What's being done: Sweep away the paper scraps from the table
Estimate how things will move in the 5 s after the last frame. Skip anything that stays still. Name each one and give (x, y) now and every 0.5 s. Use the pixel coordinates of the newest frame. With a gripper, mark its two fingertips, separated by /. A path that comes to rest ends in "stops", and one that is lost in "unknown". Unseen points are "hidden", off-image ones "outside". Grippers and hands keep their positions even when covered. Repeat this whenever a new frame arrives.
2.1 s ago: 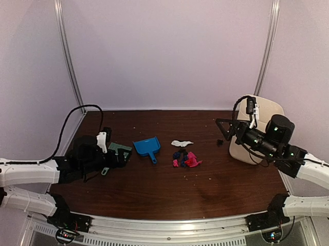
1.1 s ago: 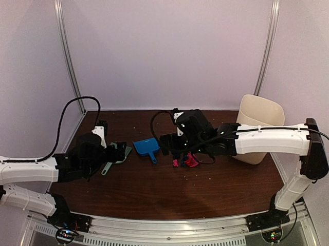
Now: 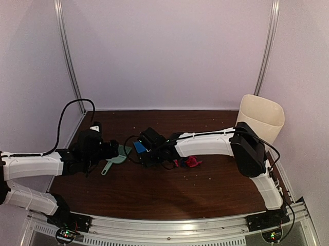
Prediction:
blue dustpan: (148, 148) (148, 148) (159, 143) (181, 139) (218, 163) (221, 169) stops
green hand brush: (118, 155) (118, 155) (118, 155) (118, 155) (118, 155) (118, 155) (118, 155) (118, 155) (118, 155) (120, 154) (125, 156)
left gripper: (118, 143)/(112, 141) (118, 143)/(112, 141) (118, 143)/(111, 141) (119, 143)/(112, 141) (120, 144)/(113, 142) (119, 145)/(112, 143) (113, 146)/(108, 144) (109, 152)/(105, 148) (112, 159)/(108, 152) (117, 158)/(113, 152) (120, 156)/(115, 151)
right gripper: (144, 163)/(154, 160) (148, 162)/(155, 160) (164, 157)/(168, 155) (186, 154)/(190, 152) (223, 178)/(227, 176) (221, 183)/(227, 180) (186, 161)/(190, 152) (132, 150)/(137, 142) (126, 147)/(132, 139) (124, 146)/(129, 141) (130, 150)/(133, 147)

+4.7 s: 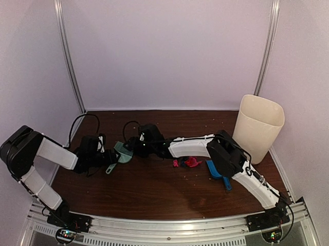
green hand brush: (122, 154) (126, 157) (132, 150) (139, 133) (135, 123) (127, 121) (122, 123) (121, 125) (120, 127) (119, 128) (122, 129)
left gripper: (119, 157)/(115, 151) (121, 156)/(115, 150) (122, 151)/(114, 148) (120, 145)/(112, 143) (115, 146)/(111, 142) (108, 149)/(104, 144) (104, 149)/(100, 144) (104, 148)/(100, 143) (104, 148)/(101, 144) (106, 147)/(103, 144) (108, 148)/(106, 145)
right gripper: (124, 146)/(128, 142) (133, 152)/(135, 149) (141, 146)/(142, 143) (149, 127)/(151, 124) (147, 118)/(149, 115) (139, 119)/(141, 115) (135, 121)/(137, 118) (133, 125)/(135, 122) (132, 128)/(134, 124) (132, 128)/(135, 125) (141, 127)/(153, 124)

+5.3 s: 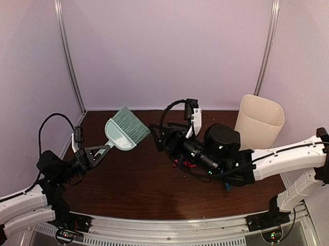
blue dustpan: (222, 170) (222, 170) (221, 170) (220, 169) (212, 169) (191, 174) (165, 180) (163, 179) stops
green hand brush: (125, 131) (132, 133) (135, 136) (135, 136) (135, 136) (134, 136) (132, 136) stops
left gripper: (110, 148)/(108, 146) (118, 147)/(116, 145) (121, 150)/(119, 147) (121, 150)/(119, 147) (121, 149)/(119, 146) stops
right gripper: (149, 126)/(168, 124) (201, 147)/(218, 142) (216, 174)/(226, 169) (222, 183)/(229, 181) (217, 183)/(221, 181) (199, 187)/(203, 185) (177, 192)/(180, 189) (178, 194)/(182, 190) (172, 194)/(180, 186) (169, 190)/(176, 183) (171, 190)/(177, 184)

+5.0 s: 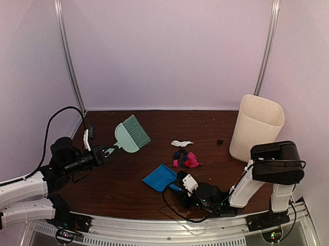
blue dustpan: (162, 179) (162, 179) (162, 179) (163, 177) (166, 171) (175, 165) (194, 173) (196, 183) (193, 181) (193, 181) (190, 178)
green hand brush: (130, 135) (130, 135) (130, 135) (130, 135) (129, 136) (129, 136) (139, 139) (155, 143) (169, 148) (175, 161) (175, 161)
small pink paper scrap: (175, 163) (175, 163) (175, 163) (175, 163) hidden hidden (175, 163) (175, 163) (176, 166) (178, 175) (178, 178)
red paper scrap: (188, 162) (188, 162) (188, 162) (188, 162) hidden hidden hidden (188, 162) (189, 164) (193, 168) (194, 169)
navy paper scrap: (176, 155) (176, 155) (176, 155) (176, 155) (176, 155) hidden (176, 155) (176, 155) (178, 159) (184, 170) (186, 173)
navy paper scrap: (184, 161) (184, 161) (184, 161) (184, 161) hidden hidden (184, 161) (184, 161) (185, 164) (190, 173) (192, 176)
left gripper: (119, 149)/(117, 146) (119, 149)/(117, 146) (119, 149)/(117, 146) (119, 149)/(117, 145) (118, 148)/(116, 145) (119, 148)/(117, 145) (131, 146)/(129, 143) (148, 145)/(147, 141) (162, 150)/(163, 145) (166, 165)/(167, 161) (164, 166)/(163, 162)
right gripper: (171, 190)/(177, 184) (170, 189)/(176, 184) (170, 189)/(174, 184) (171, 187)/(174, 183) (174, 181)/(178, 177) (184, 176)/(189, 172) (204, 182)/(208, 179) (206, 192)/(210, 189) (201, 192)/(205, 188) stops

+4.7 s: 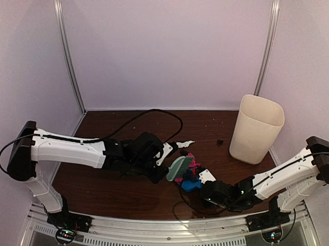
blue dustpan: (192, 180) (188, 177) (187, 168) (187, 155) (202, 135) (227, 112) (248, 98) (260, 89) (266, 81) (264, 77) (256, 80)
green hand brush: (178, 168) (171, 154) (147, 138) (129, 128) (124, 126) (125, 127) (126, 128) (126, 128) (127, 128) (130, 128) (142, 131)
small pink paper scrap: (179, 179) (177, 176) (176, 167) (177, 154) (195, 133) (222, 109) (245, 94) hidden hidden hidden hidden
red paper scrap: (194, 171) (193, 168) (194, 159) (196, 148) (213, 131) (240, 112) (259, 103) hidden hidden hidden hidden
navy paper scrap: (187, 175) (185, 171) (185, 163) (186, 150) (203, 131) (230, 110) (252, 97) (265, 92) hidden hidden hidden
navy paper scrap: (193, 178) (191, 175) (192, 167) (193, 154) (209, 135) (235, 113) (255, 100) hidden hidden hidden hidden
left gripper: (168, 172)/(169, 168) (159, 161)/(158, 157) (136, 150)/(134, 147) (120, 143)/(117, 139) (116, 141)/(113, 137) (118, 142)/(114, 139) (119, 142)/(115, 139) (119, 142)/(116, 139) (120, 142)/(117, 139) (122, 142)/(118, 139) (133, 144)/(130, 141)
right gripper: (201, 192)/(205, 188) (198, 189)/(202, 185) (195, 181)/(199, 178) (194, 169)/(198, 167) (209, 149)/(213, 147) (233, 125)/(237, 123) (252, 111)/(256, 108) (261, 102)/(266, 100) (265, 92)/(269, 91) (263, 90)/(267, 88) (256, 94)/(260, 91)

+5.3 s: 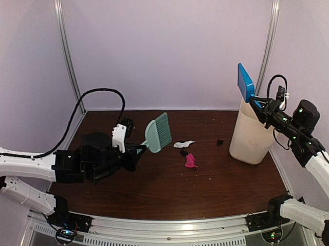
blue dustpan: (247, 85) (255, 87) (253, 94) (251, 100) (250, 104) (250, 105) (248, 108) (242, 111) (228, 114) (221, 121) (219, 125)
green hand brush: (157, 134) (196, 122) (212, 122) (213, 129) (205, 134) (184, 136) (160, 138) (144, 135) (176, 143) (185, 156) (177, 160)
white paper scrap: (184, 144) (184, 144) (184, 144) (184, 144) (183, 144) (178, 146) (155, 152) (139, 157) (136, 158) (136, 158) hidden
large pink paper scrap: (191, 161) (191, 161) (191, 161) (191, 161) (191, 161) (191, 161) (191, 161) (191, 161) (191, 161) (188, 164) (184, 169)
small black paper scrap: (220, 142) (220, 142) (220, 142) hidden hidden hidden hidden (152, 147) hidden hidden hidden
left gripper: (147, 148)/(144, 145) (187, 131)/(185, 128) (203, 127)/(202, 124) (203, 132)/(202, 129) (195, 137)/(194, 134) (176, 141)/(175, 137) (153, 144)/(152, 141) (136, 142)/(135, 139) (167, 148)/(166, 144) (177, 159)/(175, 155) (169, 164)/(168, 160)
right gripper: (250, 100)/(253, 96) (258, 105)/(262, 101) (257, 112)/(260, 109) (255, 117)/(259, 114) (254, 121)/(258, 118) (254, 122)/(258, 119) (253, 124)/(256, 121) (246, 126)/(250, 123) (234, 127)/(237, 125) (227, 133)/(231, 131) (226, 136)/(230, 134)

